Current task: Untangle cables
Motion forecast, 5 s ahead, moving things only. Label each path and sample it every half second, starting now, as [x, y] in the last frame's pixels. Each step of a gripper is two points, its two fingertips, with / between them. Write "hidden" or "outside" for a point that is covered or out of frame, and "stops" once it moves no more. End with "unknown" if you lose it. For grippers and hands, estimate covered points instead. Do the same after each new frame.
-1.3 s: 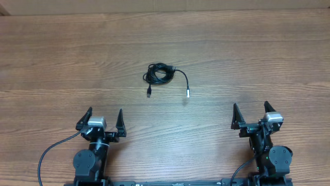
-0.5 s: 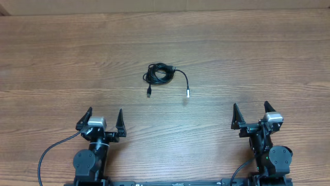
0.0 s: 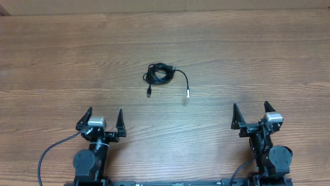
robot's left gripper: [93, 108]/[120, 110] [93, 108]/[120, 110] [93, 108]/[120, 110] [93, 108]/[120, 110] [93, 108]/[120, 110] [93, 110]/[120, 110] [90, 113]/[118, 113] [91, 109]/[118, 108] [94, 107]/[122, 104] [96, 110]/[123, 107] [100, 91]/[124, 85]
robot's right gripper: [236, 105]/[264, 102] [236, 105]/[264, 102] [236, 105]/[264, 102] [236, 105]/[264, 102] [237, 104]/[265, 102] [237, 104]/[264, 102] [241, 104]/[268, 104] [242, 97]/[270, 98] [235, 94]/[262, 96] [235, 86]/[262, 89] [233, 85]/[260, 87]

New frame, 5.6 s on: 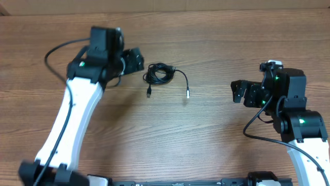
black cable with slim silver plug: [164, 76] [164, 76] [165, 77] [171, 79] [178, 82] [185, 84] [191, 88] [194, 91] [194, 92] [196, 95] [192, 94]
black USB cable: [158, 75] [159, 75] [159, 75] [167, 76] [178, 77] [187, 79] [193, 83] [195, 85] [192, 87] stops
black USB cable: [160, 74] [160, 74] [160, 74] [168, 76] [178, 77] [188, 79] [194, 83] [195, 85] [193, 87] stops
robot's left gripper: [124, 64]/[143, 58] [147, 70]/[164, 64] [143, 80]/[160, 75] [151, 81]/[151, 81] [164, 71]/[164, 71] [179, 77]/[179, 77] [187, 79]/[187, 79] [186, 81]/[186, 81] [183, 84]/[183, 84] [177, 88]/[177, 88] [171, 90]/[171, 90]
robot's right gripper: [233, 85]/[260, 87] [233, 85]/[260, 87] [233, 86]/[260, 88] [233, 86]/[260, 88] [219, 80]/[238, 79] [203, 85]/[216, 84] [197, 88]/[207, 88] [200, 88]/[206, 88] [203, 90]/[203, 90] [206, 90]/[206, 90] [208, 90]/[208, 90]

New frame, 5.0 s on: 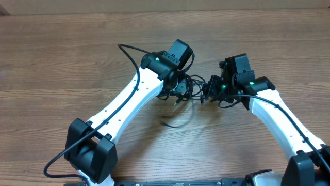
black cable with slim silver plug: [192, 94] [192, 95] [192, 97] [193, 99] [197, 101] [197, 102] [203, 103] [202, 106] [194, 108] [187, 110] [187, 110]
black USB cable: [191, 88] [186, 84] [182, 79] [179, 77] [182, 83] [181, 86] [193, 87] [195, 90] [184, 94] [175, 98] [175, 98]
black USB cable: [194, 88] [189, 83] [184, 78] [180, 75] [184, 80] [184, 82] [196, 85] [198, 89] [187, 93] [178, 96] [178, 96]
robot's left gripper: [171, 90]/[171, 90] [154, 92]/[154, 92] [148, 78]/[148, 78] [168, 70]/[168, 70] [171, 74]/[171, 74] [169, 77]/[170, 77] [160, 75]/[162, 75] [143, 71]/[148, 70] [148, 73]/[157, 73] [155, 82]/[165, 82] [155, 80]/[168, 80]
robot's right gripper: [208, 90]/[208, 90] [225, 90]/[225, 90] [211, 81]/[223, 84] [189, 81]/[200, 80] [191, 78]/[191, 78] [196, 81]/[196, 81] [203, 80]/[203, 80] [195, 80]/[195, 80] [183, 78]/[183, 78] [183, 73]/[183, 73] [201, 77]/[201, 77]

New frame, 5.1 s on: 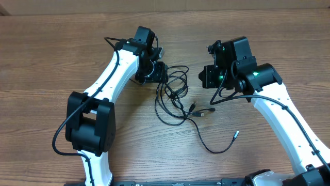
black cable with slim silver plug: [187, 110] [189, 110] [189, 92] [188, 88] [188, 84] [188, 81] [169, 76] [161, 65] [161, 66] [159, 71] [151, 78]
black USB cable: [175, 98] [176, 97] [173, 72] [177, 73] [180, 73] [184, 73] [162, 73] [142, 64] [140, 64] [136, 69] [129, 76]
black USB cable: [178, 96] [179, 95] [177, 74] [181, 76] [184, 77] [187, 77] [186, 80] [180, 75] [184, 77] [187, 83] [184, 93]
robot's left gripper: [154, 80]/[167, 80] [161, 89]/[161, 89] [168, 67]/[168, 67] [180, 70]/[180, 70] [181, 66]/[181, 66] [182, 64]/[182, 64] [137, 55]/[137, 55] [92, 47]/[92, 47] [85, 49]/[85, 49] [67, 50]/[67, 50] [89, 50]/[89, 50]
robot's right gripper: [201, 76]/[201, 76] [202, 76]/[202, 76] [197, 74]/[203, 73] [188, 66]/[196, 66] [185, 68]/[194, 68] [192, 67]/[193, 67] [229, 75]/[229, 75] [251, 72]/[251, 72] [236, 69]/[236, 69] [269, 81]/[269, 81] [235, 66]/[235, 66]

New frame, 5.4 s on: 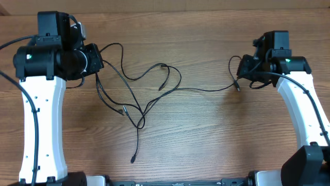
black cable with slim silver plug: [144, 84] [146, 79] [159, 82] [166, 86] [167, 87] [166, 86] [195, 57] [239, 45] [275, 53] [302, 54] [307, 86]
black USB cable: [124, 83] [140, 72] [135, 83] [133, 85] stops
black USB cable: [181, 101] [163, 105] [168, 105] [170, 105] [170, 105] [170, 105] [182, 102] [184, 99] stops
robot's left gripper: [99, 63]/[99, 63] [119, 31]/[123, 30] [101, 61]/[118, 56] [88, 67]/[107, 61] [88, 67]/[107, 61] [88, 68]/[107, 61] [89, 68]/[107, 62] [91, 67]/[110, 61] [95, 66]/[114, 61] stops
robot's right gripper: [241, 70]/[241, 70] [201, 60]/[204, 59] [206, 66]/[220, 68] [191, 83]/[209, 83] [198, 91]/[215, 96] [201, 92]/[201, 92] [235, 26]/[235, 26] outside [329, 12]/[329, 12] outside outside

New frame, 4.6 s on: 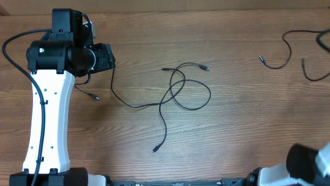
black cable with slim silver plug: [305, 52] [307, 94] [302, 81] [302, 83] [305, 84] stops
robot's left gripper: [95, 65]/[114, 60] [95, 65]/[114, 60] [95, 65]/[114, 60] [95, 65]/[114, 60] [95, 65]/[114, 60] [95, 68]/[114, 62] [102, 95]/[120, 89] [114, 107]/[130, 98] [118, 108]/[132, 98] [117, 108]/[131, 97] [123, 106]/[124, 105]
robot's right gripper: outside outside outside [329, 40]/outside [311, 37]/outside [272, 60]/[295, 75] [200, 78]/[222, 78] [172, 94]/[189, 87] [175, 94]/[190, 87] [176, 96]/[191, 88] [177, 97]/[192, 90]

